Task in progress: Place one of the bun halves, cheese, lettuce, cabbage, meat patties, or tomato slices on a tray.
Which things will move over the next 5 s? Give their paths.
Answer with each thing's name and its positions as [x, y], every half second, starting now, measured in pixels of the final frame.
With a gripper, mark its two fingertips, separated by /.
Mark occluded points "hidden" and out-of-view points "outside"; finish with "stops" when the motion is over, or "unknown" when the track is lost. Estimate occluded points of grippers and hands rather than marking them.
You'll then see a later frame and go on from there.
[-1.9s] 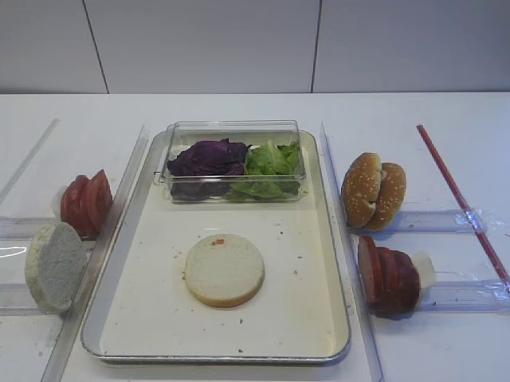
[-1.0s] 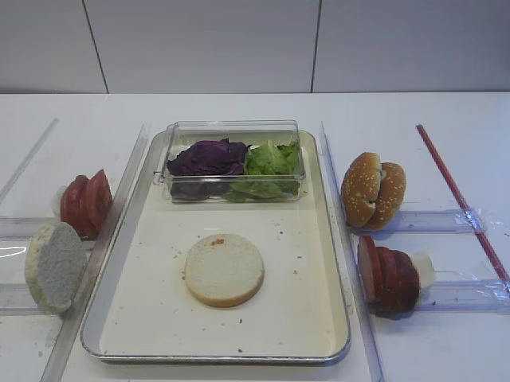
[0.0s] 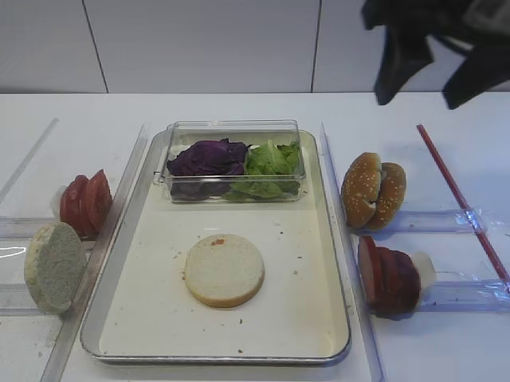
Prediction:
robot's right gripper: [389, 91]/[443, 94] [303, 102]/[347, 103] [271, 123]/[312, 126] [249, 139]/[287, 136] [247, 149]/[283, 145] [253, 163]/[287, 158] [256, 171]/[281, 168] [259, 158]/[276, 156] [265, 158]/[270, 157] [264, 154]/[268, 153] [262, 137]/[267, 137]

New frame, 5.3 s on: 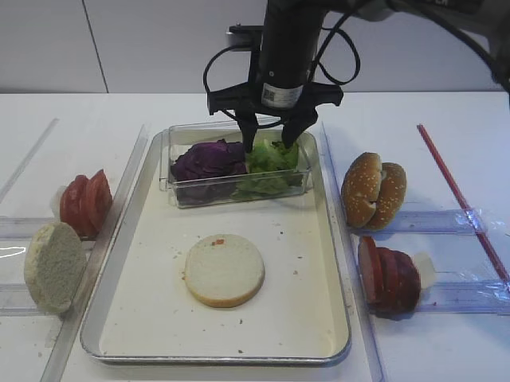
green lettuce leaf: [270, 167] [270, 168] [269, 172] [270, 170] [270, 164] [270, 158] [269, 138] [267, 113] [266, 76] [275, 64] [260, 122]
robot's right gripper: [250, 146]/[280, 143] [250, 162]/[282, 158] [255, 173]/[279, 170] [265, 172]/[269, 172] [267, 169]/[270, 169] [264, 152]/[267, 152] [260, 131]/[264, 131] [259, 104]/[263, 104] [259, 65]/[263, 65] [265, 45]/[269, 46] [270, 102]/[275, 103]

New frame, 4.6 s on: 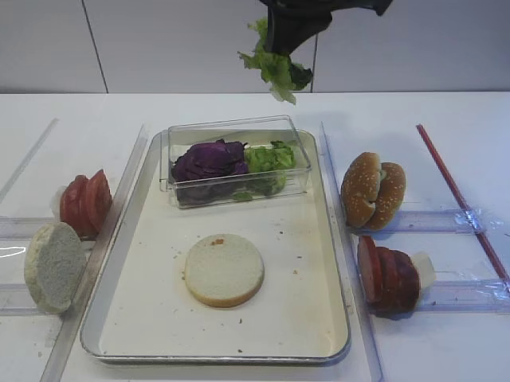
green lettuce leaf: [276, 64] [258, 130] [241, 196] [234, 242] [233, 262] [226, 271] stops
robot's right gripper: [268, 50]/[273, 51] [261, 114]/[266, 114] [219, 181]/[224, 181] [218, 242]/[223, 241] [212, 252]/[216, 251] [200, 256]/[225, 252] [192, 260]/[237, 251] [171, 234]/[226, 226] [177, 197]/[233, 194] [271, 109]/[326, 112] [430, 94]/[493, 95]

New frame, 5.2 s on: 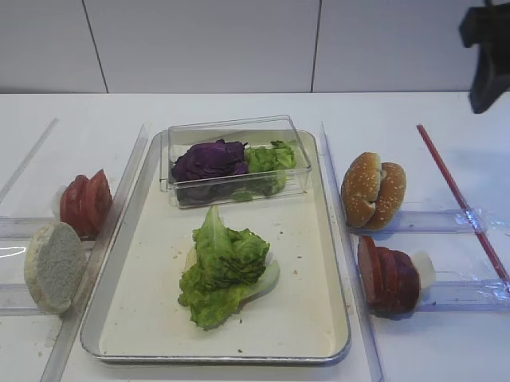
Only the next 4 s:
robot's right gripper: [492, 97]/outside outside outside outside stops

